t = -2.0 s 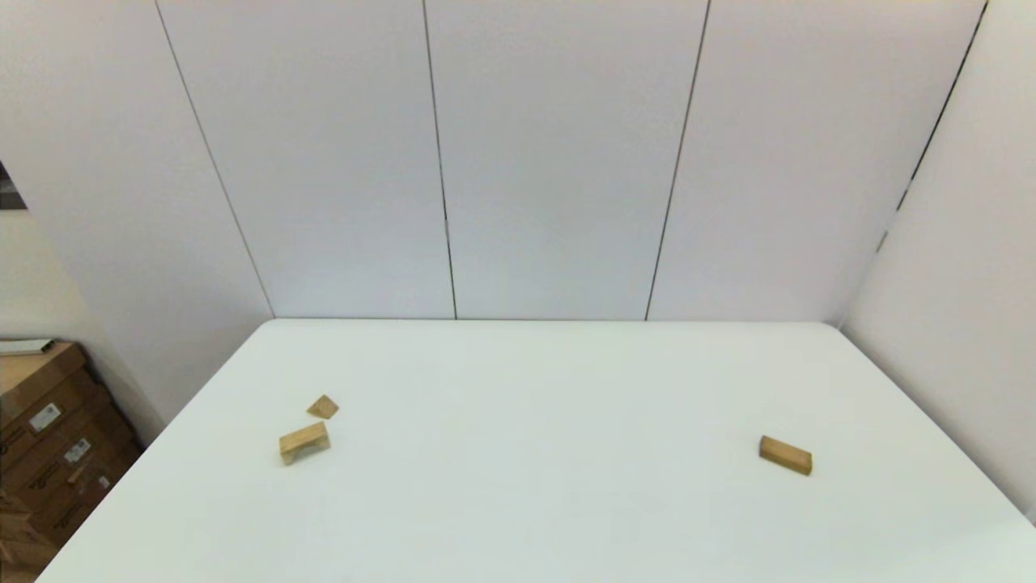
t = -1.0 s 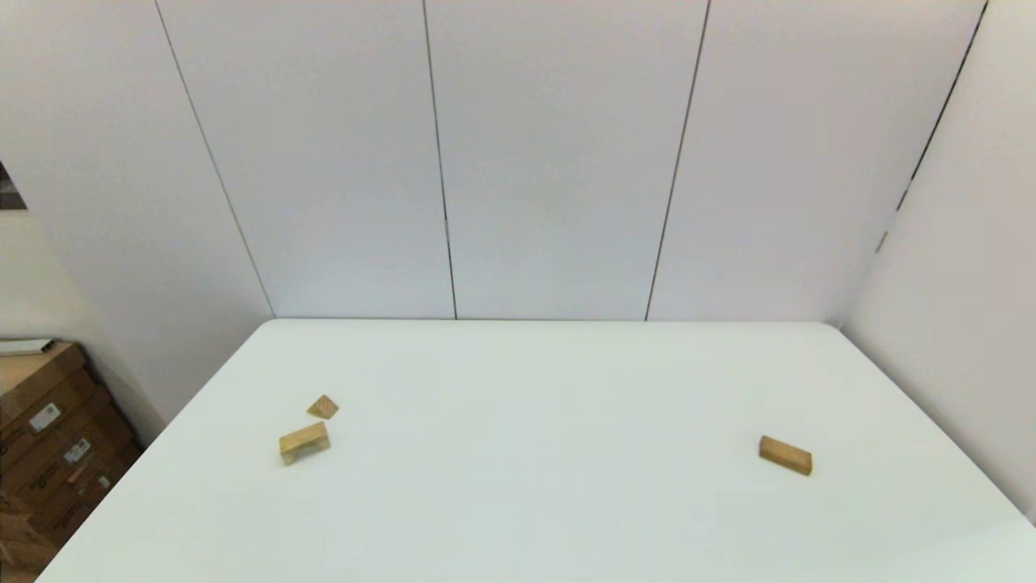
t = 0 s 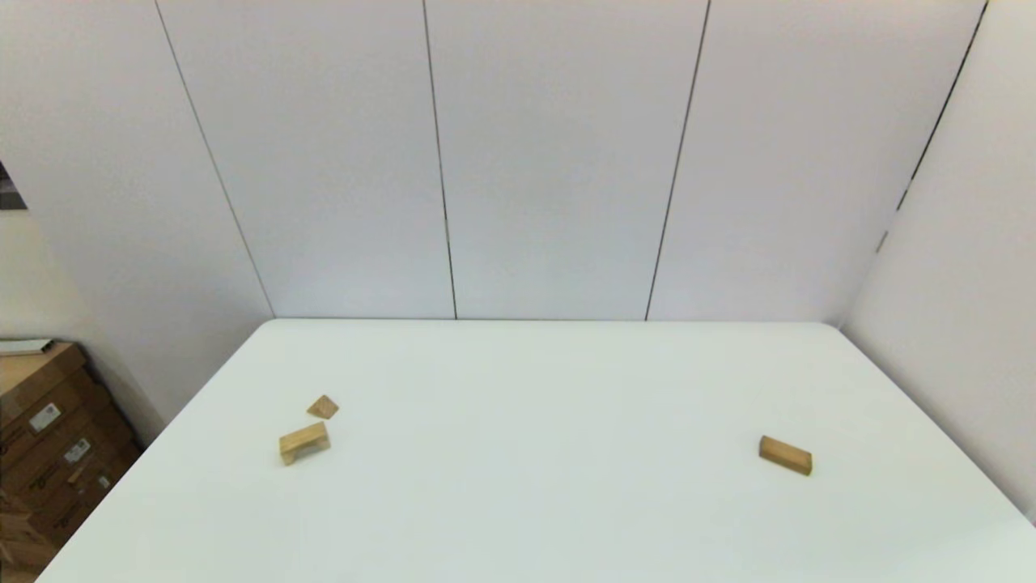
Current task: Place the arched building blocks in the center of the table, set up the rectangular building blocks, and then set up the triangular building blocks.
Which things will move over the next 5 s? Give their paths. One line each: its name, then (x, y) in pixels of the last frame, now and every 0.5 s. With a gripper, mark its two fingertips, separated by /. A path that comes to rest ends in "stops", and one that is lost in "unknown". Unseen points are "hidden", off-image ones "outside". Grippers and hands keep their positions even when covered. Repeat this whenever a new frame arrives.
robot's left gripper: outside outside outside/(48, 482) (55, 387)/(163, 398) (153, 431)/(236, 439) (203, 421)/(273, 427) (218, 417)/(285, 424) (217, 416)/(279, 431) (224, 417)/(275, 445) (245, 410)/(293, 440) (263, 414)/(304, 447)

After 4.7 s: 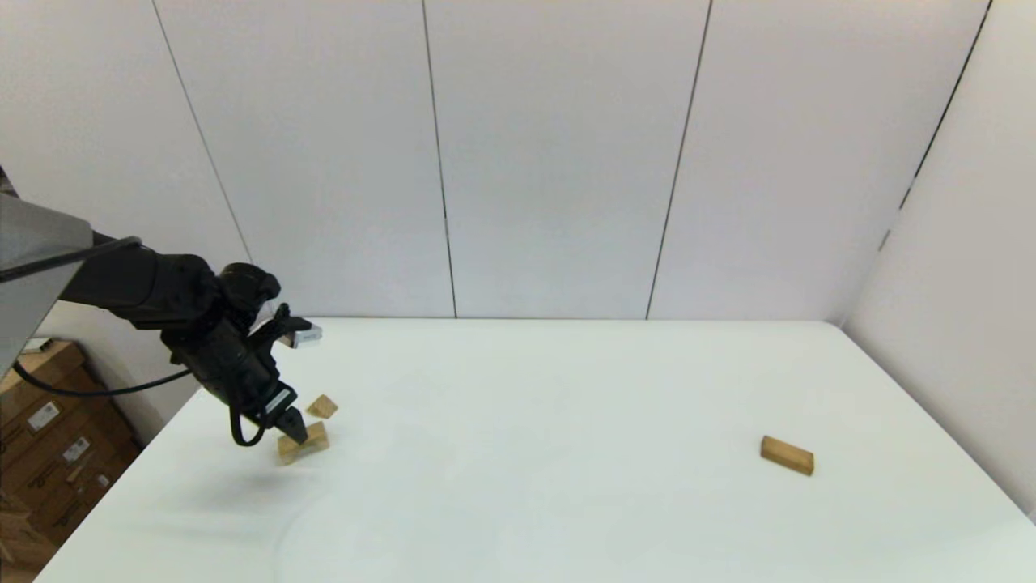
arched wooden block: (304, 444) (304, 444) (304, 444) (304, 444) (304, 444) (304, 444) (305, 444) (313, 422) (369, 410) (462, 420) (525, 438)
robot's left gripper: (257, 408)/(303, 438) (261, 419)/(296, 457) (274, 415)/(303, 456) (284, 420)/(312, 460) (293, 420)/(320, 460) (300, 425)/(318, 450) (307, 432)/(313, 442) (305, 413)/(311, 423) (365, 383)/(370, 395) (465, 395)/(468, 411) (533, 429)/(534, 448)

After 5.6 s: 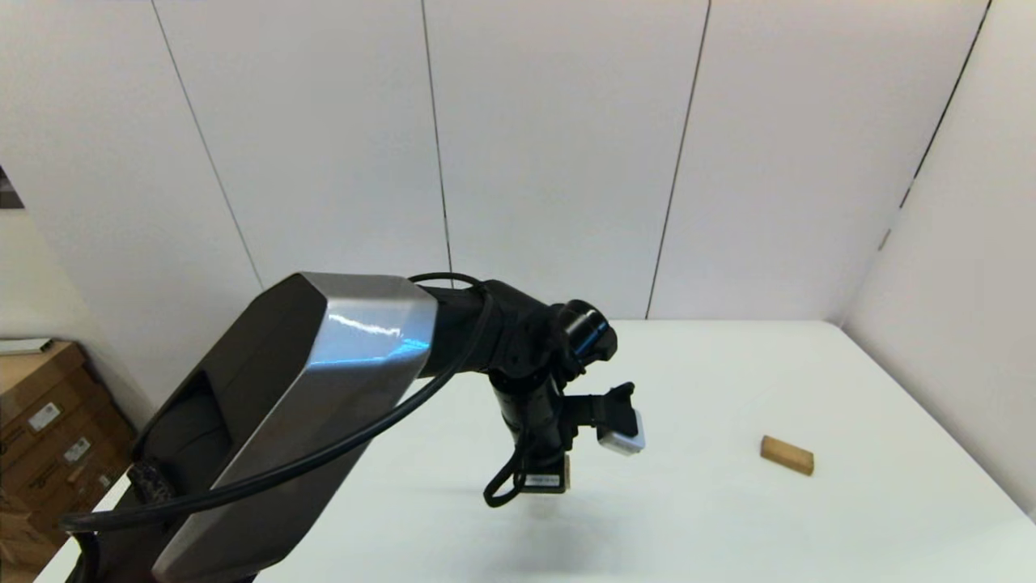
arched wooden block: (546, 473) (559, 488) (561, 492) (563, 488) stops
robot's left gripper: (552, 460)/(552, 478) (566, 474)/(566, 493) (566, 477)/(566, 496) (565, 477)/(566, 496) (564, 466)/(565, 484) (561, 467)/(561, 485) (560, 469)/(560, 488) (561, 470)/(561, 488) (562, 470)/(562, 488) (563, 454)/(563, 505) (543, 395)/(550, 458)

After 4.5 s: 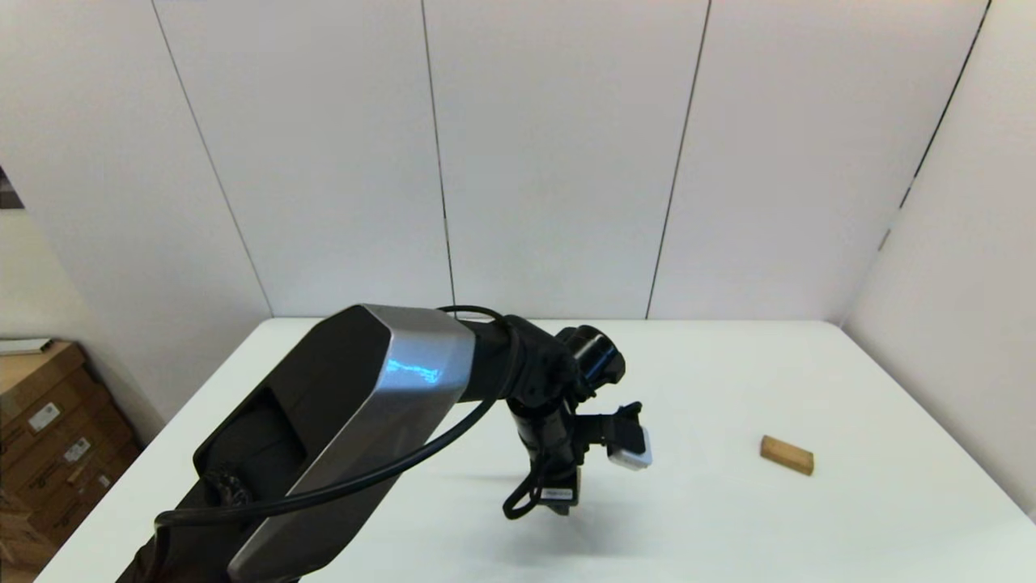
robot's left gripper: (563, 453)/(563, 505) (540, 389)/(549, 452) (449, 263)/(489, 319) (248, 124)/(335, 148) outside outside outside outside outside outside outside

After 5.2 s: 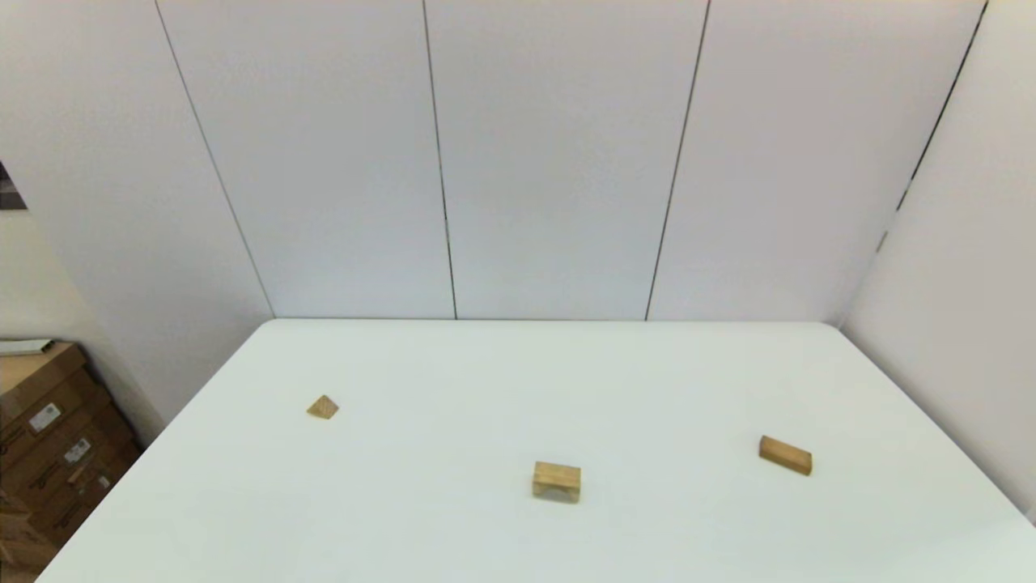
robot's right gripper: outside outside outside outside outside (928, 460)/outside (870, 462)/(947, 433) (816, 448)/(862, 411) (818, 467)/(834, 419) (794, 475)/(801, 423) (778, 473)/(784, 422)

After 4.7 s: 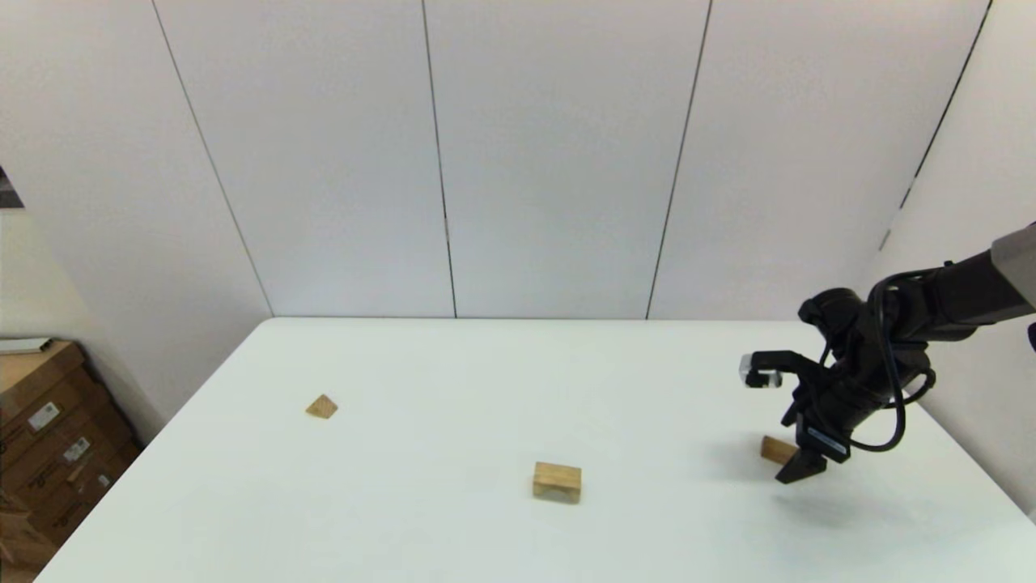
rectangular wooden block: (787, 455) (787, 455) (787, 455) (787, 450) (788, 443) (788, 432) (755, 383) (674, 391) (610, 422) (560, 455) (556, 464)
robot's right gripper: (782, 475)/(788, 423) (779, 474)/(785, 422) (785, 478)/(788, 425) (786, 465)/(787, 437) (787, 463)/(788, 451) (787, 435)/(788, 423) (769, 379)/(769, 366) (675, 389)/(672, 373) (593, 428)/(591, 411) (554, 461)/(553, 443) (551, 472)/(553, 455)

